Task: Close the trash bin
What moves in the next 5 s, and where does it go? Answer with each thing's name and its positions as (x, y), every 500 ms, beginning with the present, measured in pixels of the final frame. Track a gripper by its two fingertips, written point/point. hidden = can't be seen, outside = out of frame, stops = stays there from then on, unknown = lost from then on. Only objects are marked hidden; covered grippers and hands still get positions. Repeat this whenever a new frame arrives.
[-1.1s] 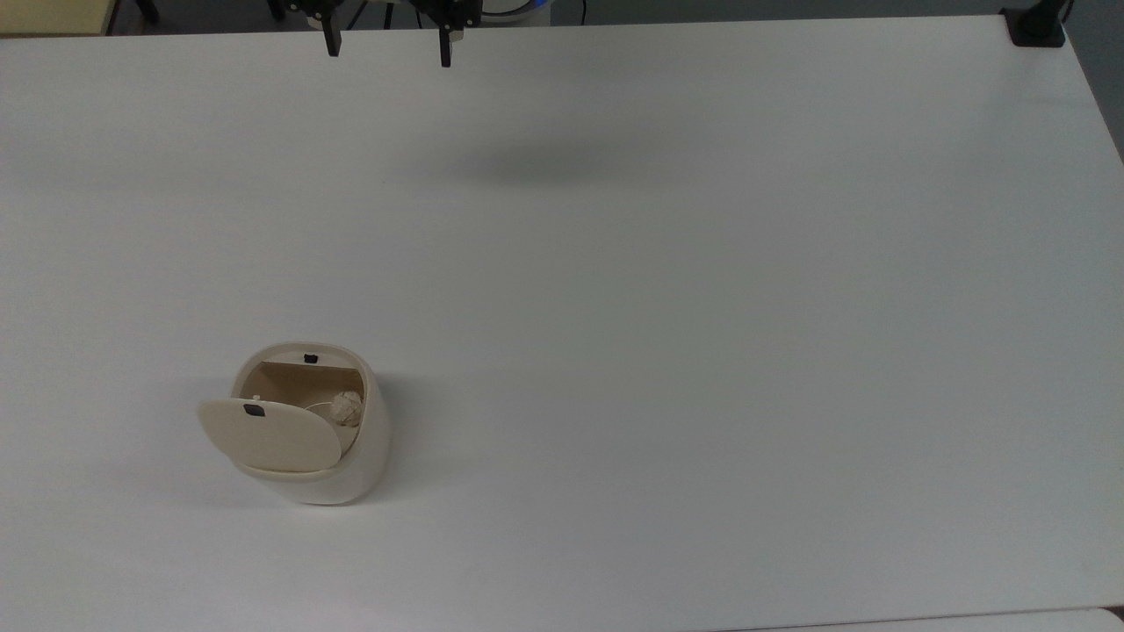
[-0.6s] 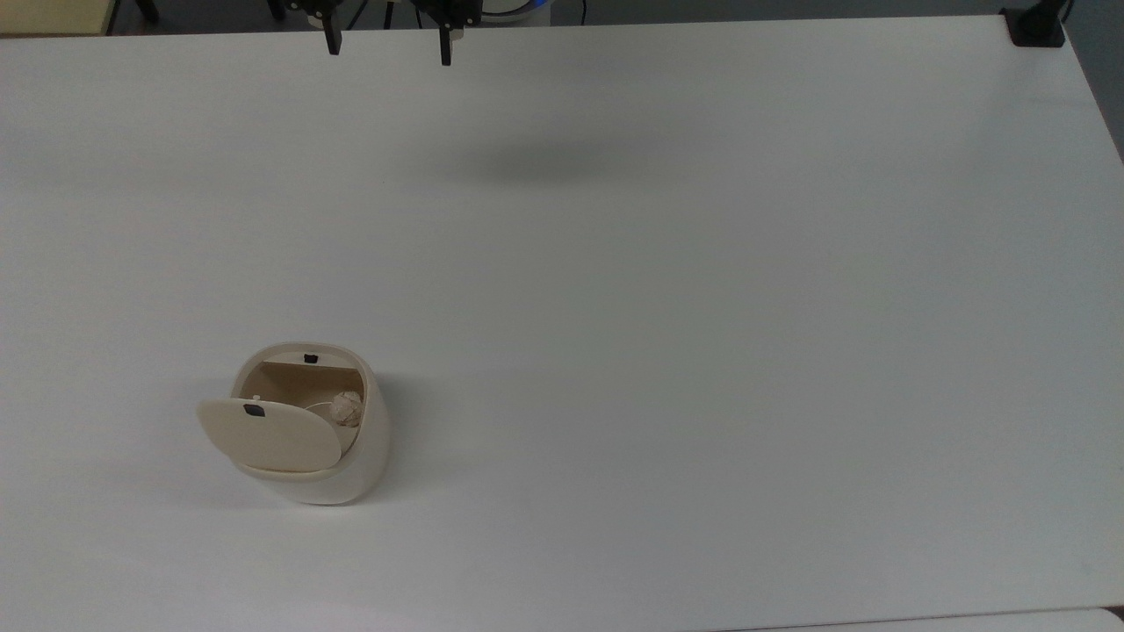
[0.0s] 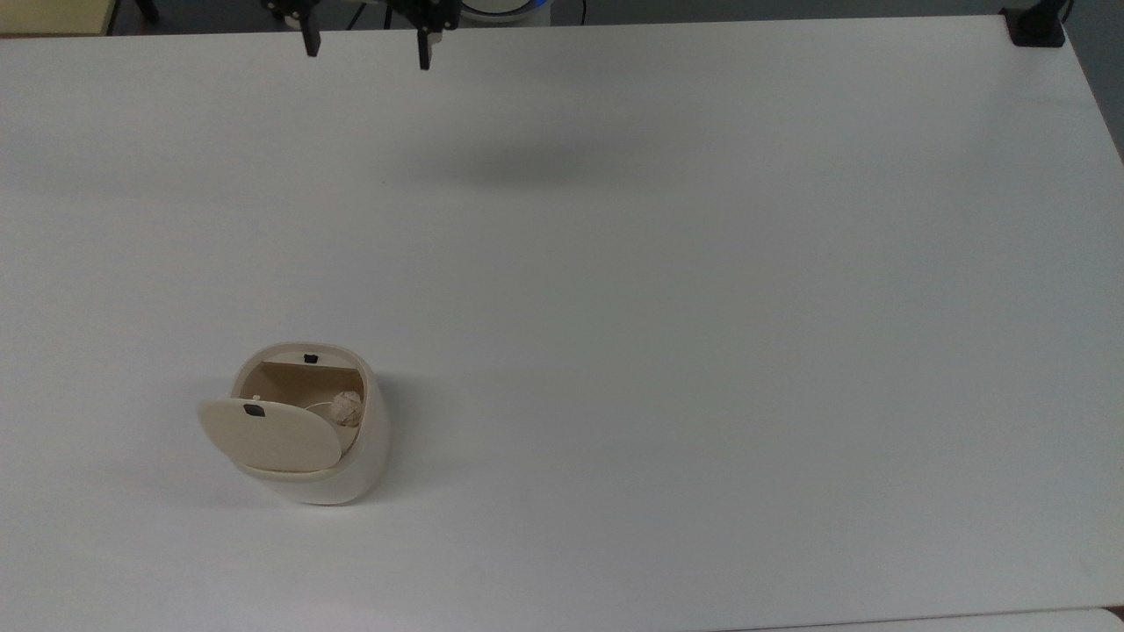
cream trash bin lid: (272, 435) (272, 435) (272, 435) (272, 435) (273, 433) (280, 421) (291, 408) stops
gripper: (320, 55)/(422, 67) (233, 193)/(339, 215) (156, 282)/(246, 319) (179, 402)/(190, 409) (238, 436)/(238, 436) (273, 429)/(274, 429) (300, 389)/(301, 390) (308, 386)/(309, 387) (282, 299)/(283, 300) (340, 118)/(373, 134) (336, 51)/(434, 67)

